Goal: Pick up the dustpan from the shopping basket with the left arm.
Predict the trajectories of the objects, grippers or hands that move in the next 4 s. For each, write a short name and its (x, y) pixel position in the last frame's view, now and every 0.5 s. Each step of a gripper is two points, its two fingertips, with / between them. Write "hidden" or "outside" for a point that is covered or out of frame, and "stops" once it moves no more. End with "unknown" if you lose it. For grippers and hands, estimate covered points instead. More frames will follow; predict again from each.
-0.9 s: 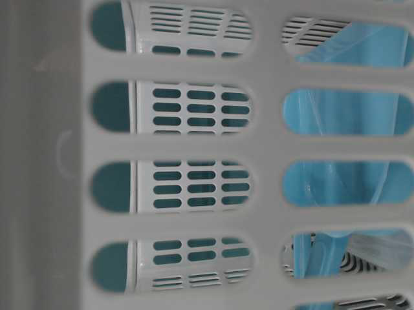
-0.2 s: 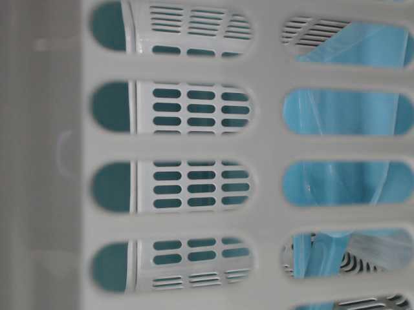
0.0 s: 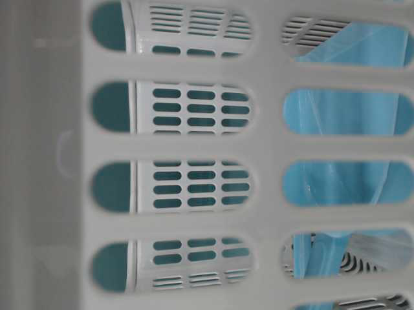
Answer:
blue plastic dustpan: (349, 142) (349, 142) (349, 142) (319, 138) (290, 133) hidden hidden hidden hidden
black robot gripper: outside (123, 262)/(128, 243) (272, 249)/(249, 231) (261, 249)/(237, 231) (250, 249)/(225, 231) outside outside outside outside

